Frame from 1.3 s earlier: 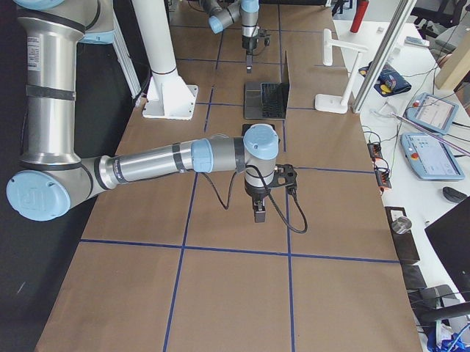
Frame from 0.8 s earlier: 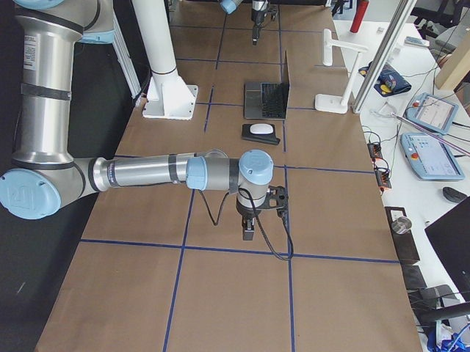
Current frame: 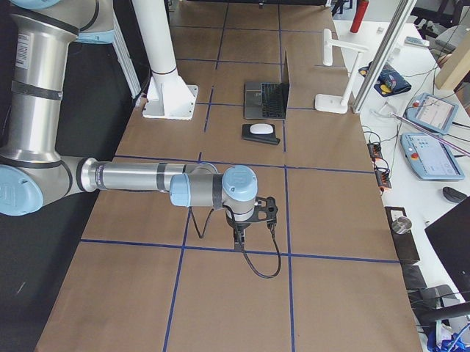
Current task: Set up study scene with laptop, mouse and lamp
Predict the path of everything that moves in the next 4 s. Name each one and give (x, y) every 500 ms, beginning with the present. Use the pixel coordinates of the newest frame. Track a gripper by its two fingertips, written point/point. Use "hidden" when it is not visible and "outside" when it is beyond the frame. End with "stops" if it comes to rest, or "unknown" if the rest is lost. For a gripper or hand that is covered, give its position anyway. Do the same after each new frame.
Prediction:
robot's left gripper: (264, 2)/(261, 9) outside stops
robot's right gripper: (239, 219)/(239, 245) (241, 221)/(241, 247) (242, 220)/(242, 246) (243, 219)/(243, 245) (243, 219)/(244, 245) (247, 217)/(248, 243) stops

